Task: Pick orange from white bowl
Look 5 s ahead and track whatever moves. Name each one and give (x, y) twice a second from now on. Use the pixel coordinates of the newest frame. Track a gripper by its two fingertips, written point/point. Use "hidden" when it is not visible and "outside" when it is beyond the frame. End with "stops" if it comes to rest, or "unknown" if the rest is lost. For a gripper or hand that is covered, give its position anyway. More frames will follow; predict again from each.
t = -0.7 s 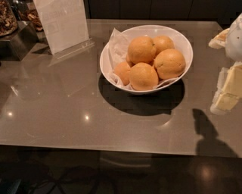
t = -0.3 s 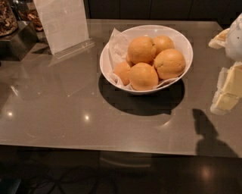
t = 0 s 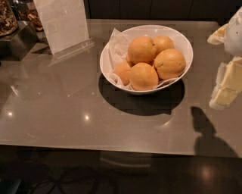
robot gripper: (216, 106)/(209, 41) (201, 92)/(198, 40) (193, 86)/(191, 39) (188, 83)/(187, 39) (183, 81)/(183, 39) (179, 78)/(181, 39) (175, 75)/(178, 39) (173, 76)/(179, 42) (170, 76)/(178, 44) (167, 77)/(175, 48) (166, 77)/(173, 51)

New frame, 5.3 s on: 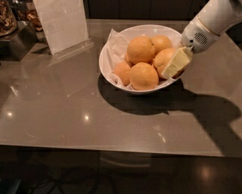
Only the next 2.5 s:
orange: (169, 63) (169, 63) (168, 63) (167, 54) (179, 52) (189, 51)
robot gripper: (166, 77)/(172, 53) (166, 76)/(172, 53) (165, 76)/(171, 52) (165, 70)/(170, 41) (178, 69)/(180, 37) (188, 70)/(188, 35)

